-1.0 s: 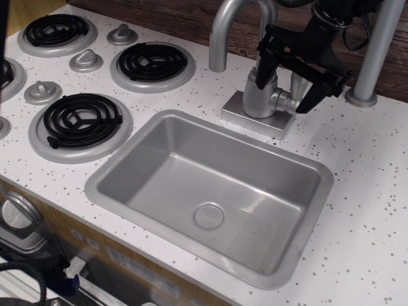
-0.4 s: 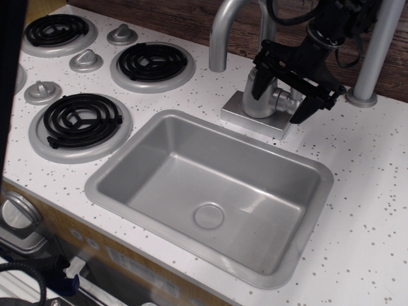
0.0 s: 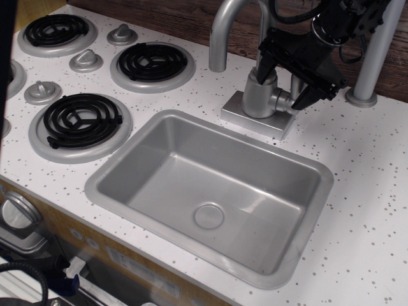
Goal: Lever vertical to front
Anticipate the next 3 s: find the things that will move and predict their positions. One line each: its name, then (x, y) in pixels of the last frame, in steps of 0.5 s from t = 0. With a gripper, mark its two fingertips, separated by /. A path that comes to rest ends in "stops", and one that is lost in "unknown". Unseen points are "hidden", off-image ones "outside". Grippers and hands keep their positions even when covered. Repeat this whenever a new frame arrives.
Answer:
silver faucet lever: (297, 87) (297, 87) (296, 90) (292, 99) (288, 110) (286, 115) (286, 115)
black robot gripper: (260, 83)/(295, 108) (271, 80)/(301, 100) (275, 86)/(300, 102) (271, 106)/(292, 119) (265, 129)/(284, 138) (262, 138)/(283, 147) (257, 138)/(288, 152)

